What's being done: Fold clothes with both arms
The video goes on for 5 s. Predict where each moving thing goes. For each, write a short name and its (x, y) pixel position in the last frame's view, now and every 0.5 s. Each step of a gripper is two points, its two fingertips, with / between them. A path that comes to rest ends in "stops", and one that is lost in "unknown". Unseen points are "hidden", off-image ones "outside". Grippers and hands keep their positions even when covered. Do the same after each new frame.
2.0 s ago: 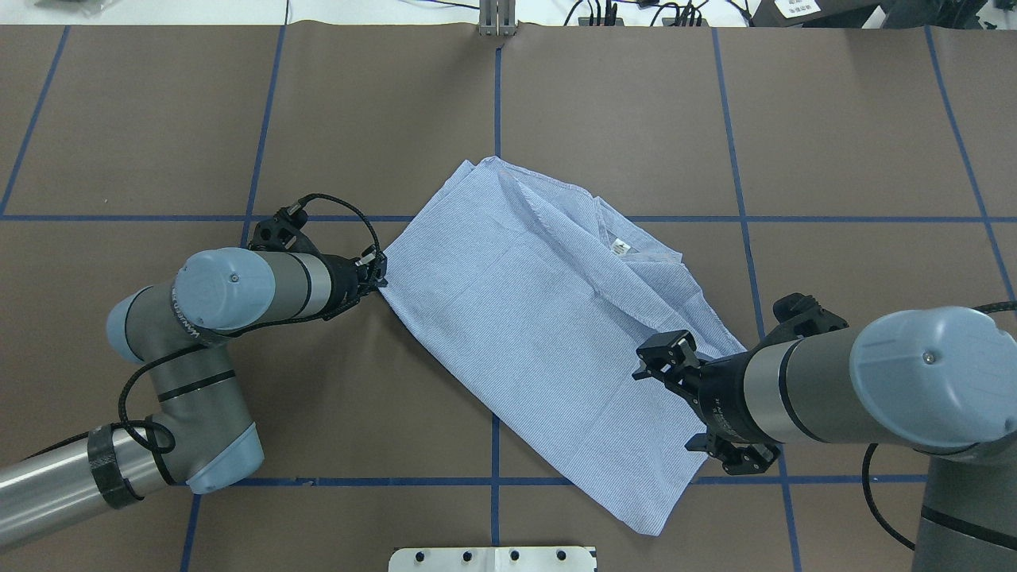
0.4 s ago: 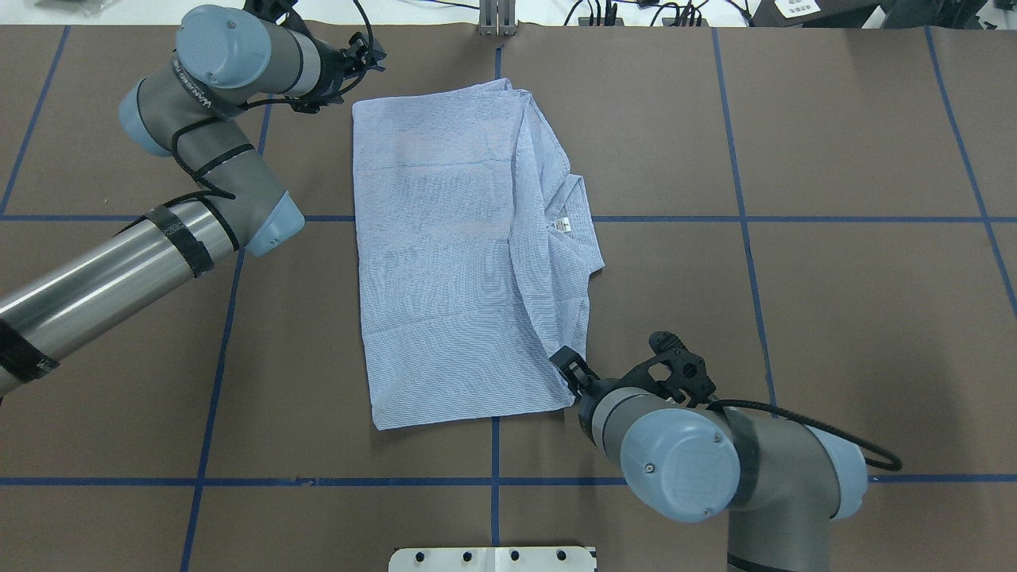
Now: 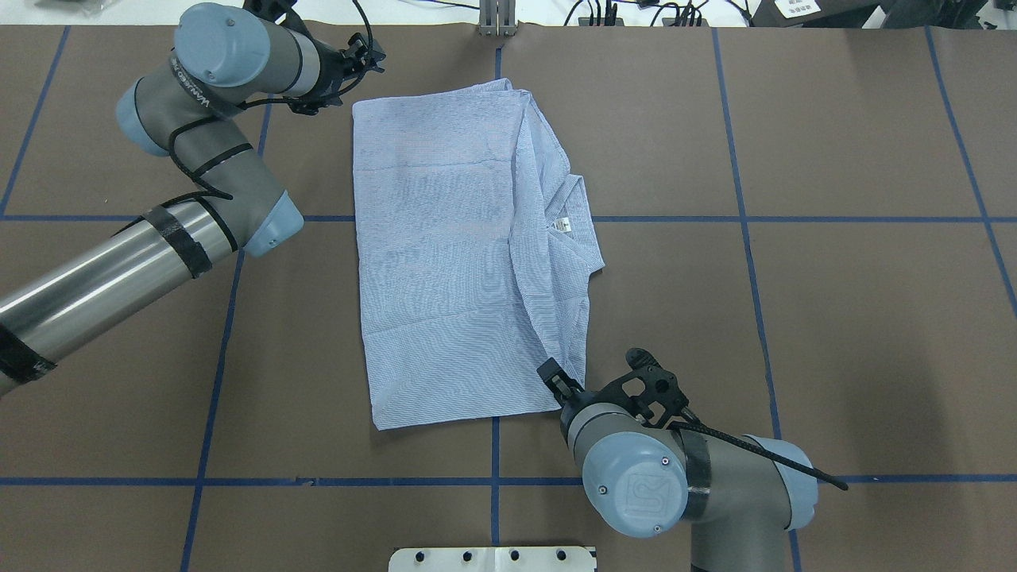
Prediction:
light blue striped shirt: (466, 256) (466, 256) (466, 256) (467, 259) (475, 270) (477, 275) (478, 278) (480, 279) (481, 281) (489, 296) (513, 342)
robot's left gripper: (340, 98)/(379, 68) (338, 100)/(377, 70) (338, 100)/(376, 70) (340, 97)/(379, 67) (336, 178)/(373, 143) (383, 337)/(419, 297) (383, 428)/(416, 387) (388, 460)/(418, 421) (406, 448)/(410, 441) (418, 443)/(418, 442) (410, 453)/(411, 452)
robot's right gripper: (556, 375)/(595, 422) (546, 359)/(582, 402) (547, 354)/(572, 384) (560, 368)/(562, 369) (577, 377)/(578, 378) (578, 384)/(579, 385) (578, 386)/(579, 387) (578, 386)/(579, 388) (582, 389)/(584, 390) (581, 400)/(582, 401) (622, 447)/(623, 449)

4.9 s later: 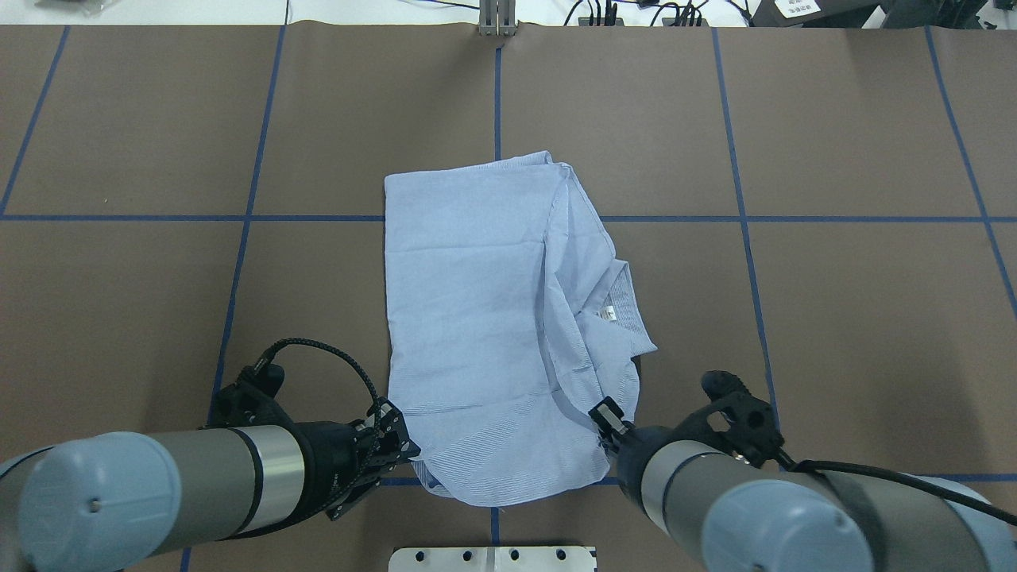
light blue striped shirt: (504, 327) (533, 371) (525, 330) (528, 319) (531, 308) stops
robot's left gripper: (414, 448)/(415, 448) (399, 461)/(400, 460) (414, 336)/(415, 335) (417, 245)/(417, 244) (428, 217)/(428, 216) (413, 198)/(421, 187) (372, 180)/(410, 140) (288, 161)/(339, 141) (98, 111)/(154, 127) outside outside
robot's right gripper: (607, 435)/(608, 437) (649, 467)/(651, 469) (623, 363)/(624, 365) (614, 278)/(615, 280) (606, 246)/(607, 247) (590, 189)/(604, 208) (630, 128)/(672, 167) (721, 121)/(776, 142) (882, 104)/(943, 110) outside outside

